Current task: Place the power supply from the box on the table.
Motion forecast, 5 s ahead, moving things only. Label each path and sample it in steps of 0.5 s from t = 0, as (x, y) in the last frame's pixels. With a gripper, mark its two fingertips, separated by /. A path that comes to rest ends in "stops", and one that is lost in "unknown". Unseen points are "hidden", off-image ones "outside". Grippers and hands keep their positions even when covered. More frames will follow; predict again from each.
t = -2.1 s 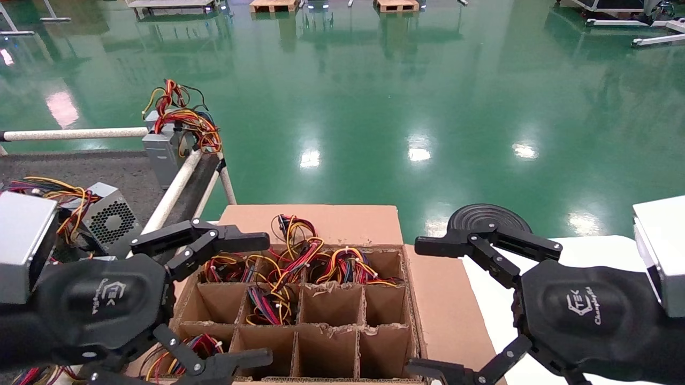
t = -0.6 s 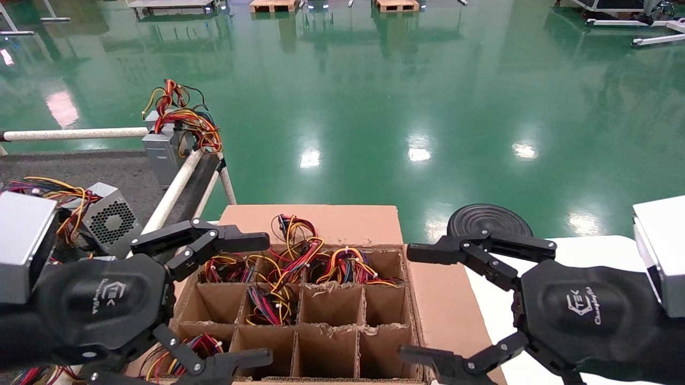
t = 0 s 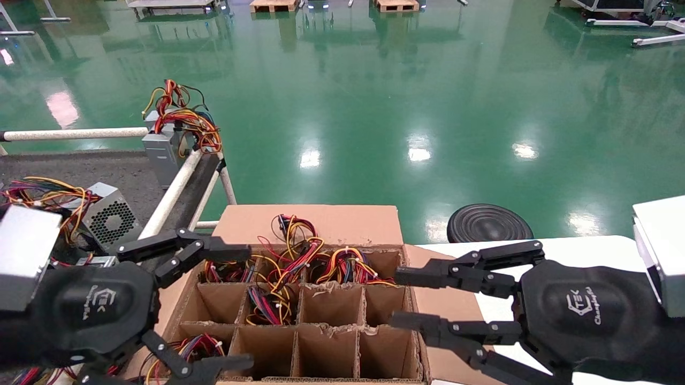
robot's left gripper: (254, 359)/(254, 272) outside/(232, 316) outside/(216, 327) (198, 370)/(199, 313) (199, 342)/(195, 293) (206, 336)/(201, 288) (208, 338)/(202, 291) (228, 337)/(221, 289) (245, 340)/(238, 291) (252, 335)/(245, 287) (264, 326)/(258, 278)
robot's right gripper: (478, 358)/(478, 294) (471, 333)/(472, 313) (471, 326)/(471, 320) stops

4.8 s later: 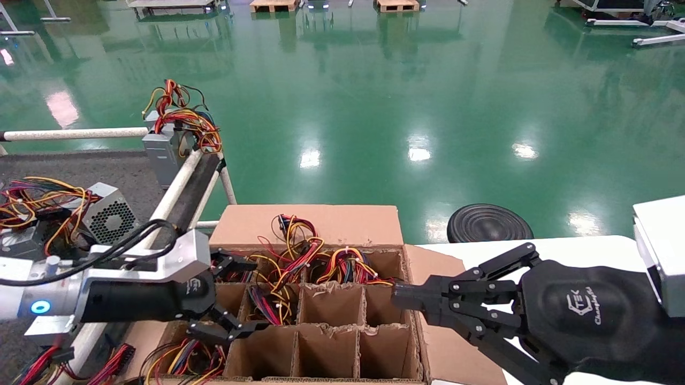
grey power supply with coloured cables: (272, 319) (272, 319) (272, 319) (272, 319) (271, 316) (270, 310) (269, 305) (269, 304) (272, 307) (276, 305) (281, 280)
cardboard box with dividers: (304, 315) (304, 315) (304, 315) (304, 315) (304, 313) (303, 306) stops
robot's left gripper: (258, 329)/(252, 281) (272, 327)/(266, 279) (280, 333)/(275, 285) (281, 336)/(276, 288) (279, 330)/(275, 287) (280, 320)/(277, 290) (282, 309)/(281, 298) (283, 302)/(282, 298) (288, 261)/(287, 258) (300, 203)/(299, 200) (293, 121)/(293, 117)

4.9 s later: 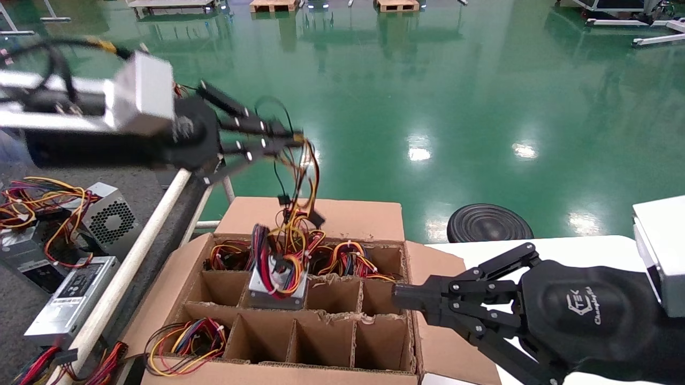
grey power supply with coloured cables: (279, 291) (287, 237) (294, 171) (207, 149) (132, 122) (68, 104) (44, 122) (21, 141) (2, 155) hidden hidden
robot's left gripper: (297, 143)/(297, 139) (271, 31)/(270, 27) outside outside outside outside outside outside outside outside outside

